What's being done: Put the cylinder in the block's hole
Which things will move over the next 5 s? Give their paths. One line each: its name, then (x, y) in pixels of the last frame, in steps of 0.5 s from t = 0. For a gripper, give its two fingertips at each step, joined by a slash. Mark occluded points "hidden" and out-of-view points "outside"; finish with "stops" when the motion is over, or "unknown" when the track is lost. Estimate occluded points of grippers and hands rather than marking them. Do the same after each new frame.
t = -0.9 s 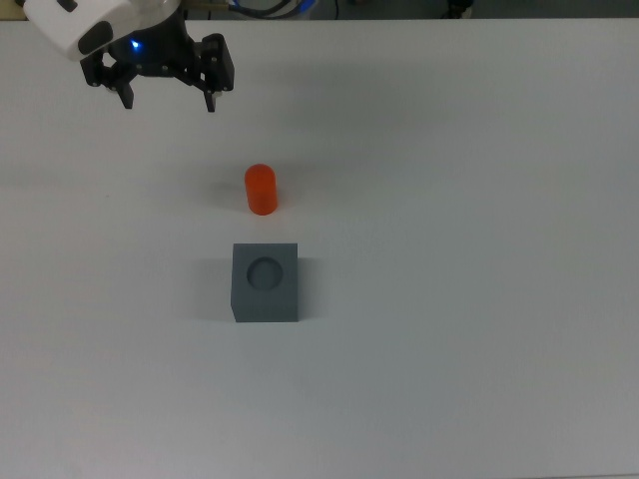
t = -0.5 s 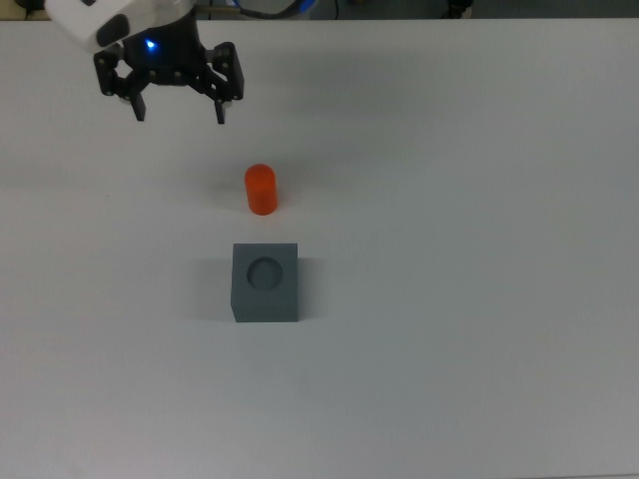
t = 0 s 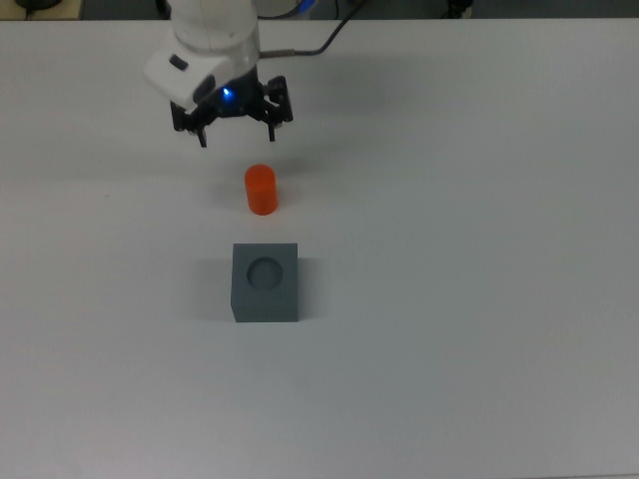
orange cylinder: (262, 190) (262, 190) (266, 189) (263, 194) (250, 229) (254, 244) (258, 252) (258, 259) (263, 260) (260, 255) (261, 244)
gripper: (209, 144)/(271, 138) (225, 189)/(281, 181) (253, 192)/(283, 186) (245, 193)/(281, 188) (229, 225)/(267, 221) (233, 242)/(270, 238) (241, 249)/(276, 245) (239, 259)/(275, 254) (245, 260)/(281, 255) (242, 260)/(285, 254) (222, 240)/(291, 232)

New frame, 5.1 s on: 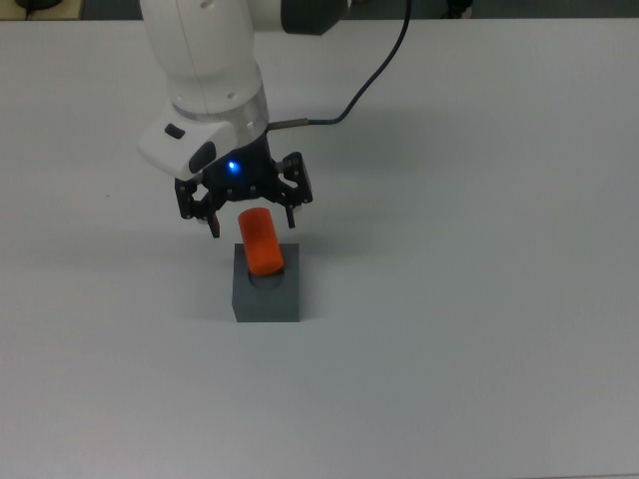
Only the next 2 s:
orange cylinder: (262, 242) (272, 238) (286, 227) (275, 161) (287, 115)
gripper: (221, 232)/(289, 224) (171, 160)/(241, 156) (141, 146)/(213, 145) (131, 139)/(204, 139) (125, 135)/(197, 136)

